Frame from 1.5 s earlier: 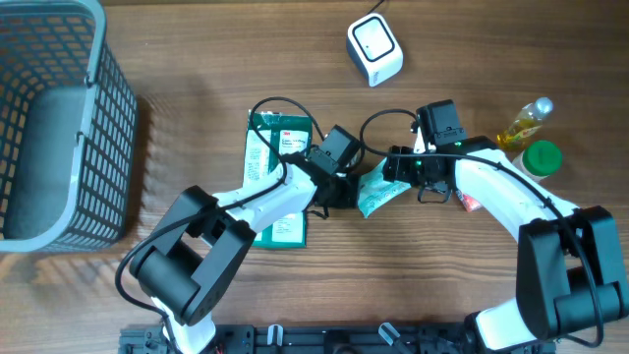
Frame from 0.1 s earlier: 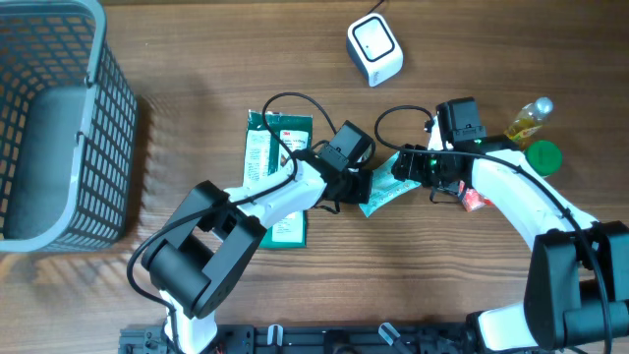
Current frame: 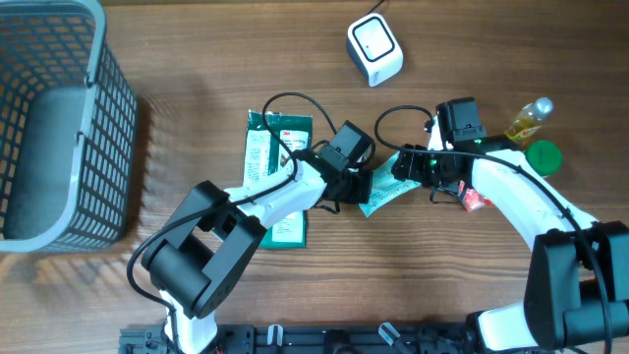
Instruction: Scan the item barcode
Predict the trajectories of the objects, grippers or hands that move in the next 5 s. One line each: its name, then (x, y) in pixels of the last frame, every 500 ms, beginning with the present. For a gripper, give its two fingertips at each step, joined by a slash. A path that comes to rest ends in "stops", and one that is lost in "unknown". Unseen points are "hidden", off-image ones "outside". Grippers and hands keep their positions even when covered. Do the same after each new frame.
robot's right gripper: (394, 170)/(426, 180) (393, 170)/(425, 180) (393, 169)/(424, 179) (394, 171)/(422, 182) (394, 174)/(420, 184) (394, 174)/(420, 184) (395, 174)/(418, 183) (392, 177)/(406, 183) (390, 176)/(404, 183) (393, 177)/(398, 179) (393, 177)/(395, 178)

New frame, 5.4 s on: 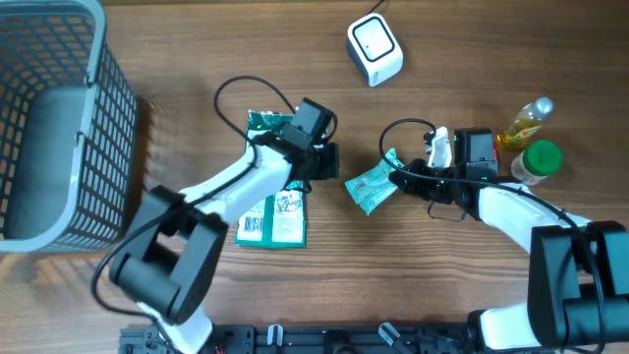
small mint-green packet: (376, 183) (376, 183) (376, 183) (376, 183) (376, 184) (376, 187) (378, 164) (386, 101) (394, 37) (390, 22) (383, 20)
robot's left gripper: (329, 164)/(329, 164) (249, 143)/(260, 140) (182, 157)/(222, 136) stops
robot's right gripper: (392, 177)/(394, 178) (392, 177)/(394, 178) (392, 177)/(394, 178) (392, 178)/(394, 179) (392, 178)/(394, 179) (392, 179)/(394, 179) (397, 172)/(400, 173) (432, 117)/(436, 117) (413, 37)/(417, 35) (385, 14)/(388, 12) (387, 8)/(390, 6)

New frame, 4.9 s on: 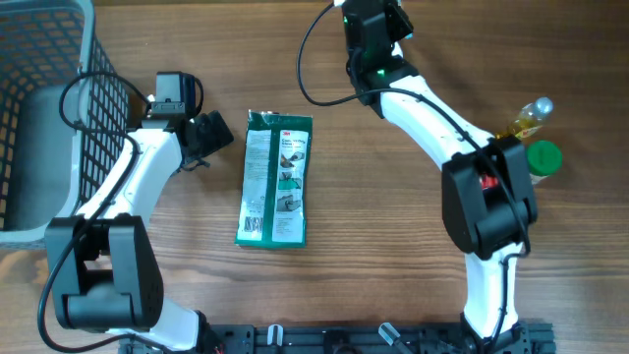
small mint-green packet: (385, 20) (371, 22) (371, 41) (380, 80) (386, 140) (390, 196) (391, 195) (393, 195) (401, 195) (414, 197) (426, 197)
robot's right gripper: (388, 4)/(391, 2) (366, 25)/(369, 23) (354, 43)/(357, 41) (379, 35)/(383, 33) (381, 165)/(384, 163) (391, 179)/(394, 178) (375, 159)/(401, 156) (352, 169)/(367, 170) (366, 183)/(375, 185) (389, 192)/(398, 194) (398, 191)/(407, 193)

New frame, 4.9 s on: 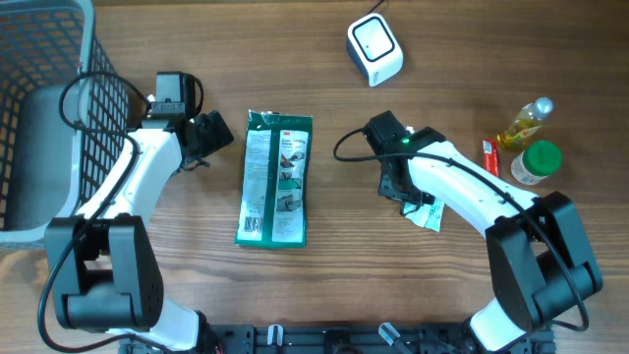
green and white 3M package: (275, 179) (275, 179) (275, 179) (275, 179) (275, 179) (280, 180) (306, 179) (324, 172) (325, 172) (320, 173) (318, 173)
robot's left gripper: (182, 157)/(222, 136) (182, 157)/(222, 136) (182, 157)/(222, 136) (182, 157)/(222, 136) (182, 157)/(222, 136) (182, 157)/(222, 136) (182, 157)/(222, 136) (182, 157)/(222, 136) (182, 157)/(222, 136) (182, 136)/(221, 114) (254, 153)/(254, 153)
robot's right gripper: (404, 192)/(413, 194) (359, 184)/(368, 187) (312, 184)/(327, 185) (277, 187)/(297, 184) (280, 192)/(304, 188) (296, 193)/(316, 190) (326, 187)/(343, 187) (347, 181)/(362, 183) (343, 182)/(361, 184) (330, 187)/(350, 187) (326, 186)/(346, 187)

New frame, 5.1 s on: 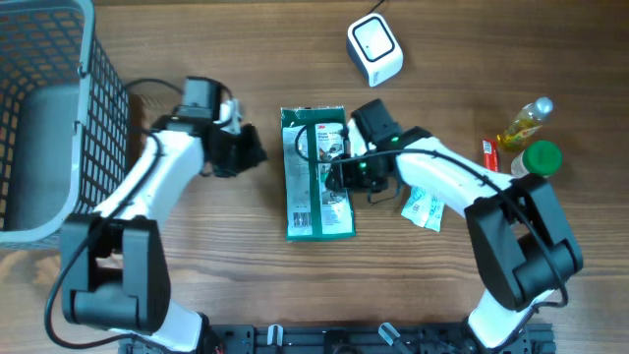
robot's left gripper: (268, 160)/(268, 160) (300, 183)/(300, 183) (299, 186)/(299, 186) (299, 186)/(300, 186) (300, 186)/(300, 186) (300, 186)/(300, 186) (300, 186)/(300, 186) (300, 186)/(300, 186) (291, 172)/(291, 172) (220, 147)/(262, 135) (209, 147)/(252, 133)
robot's right gripper: (328, 184)/(347, 185) (331, 188)/(350, 189) (329, 184)/(347, 186) (323, 185)/(338, 188) (316, 188)/(326, 190) (314, 194)/(319, 195) (316, 197)/(323, 199) (321, 198)/(323, 199) stops

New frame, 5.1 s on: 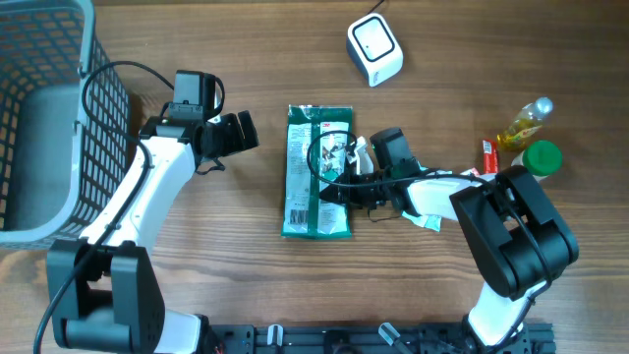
green and white 3M package: (318, 172) (318, 172) (326, 160) (333, 149) (343, 120) (363, 37) (375, 18) (369, 21) (359, 28) (373, 43) (387, 59)
robot's right gripper: (322, 196)/(323, 196) (322, 196)/(323, 196) (322, 196)/(323, 196) (324, 200)/(325, 200) (346, 144)/(346, 143) (367, 38)/(368, 38) (376, 5)/(377, 4) (368, 18)/(369, 18) (355, 35)/(356, 34) (351, 40)/(352, 39) (387, 44)/(388, 43)

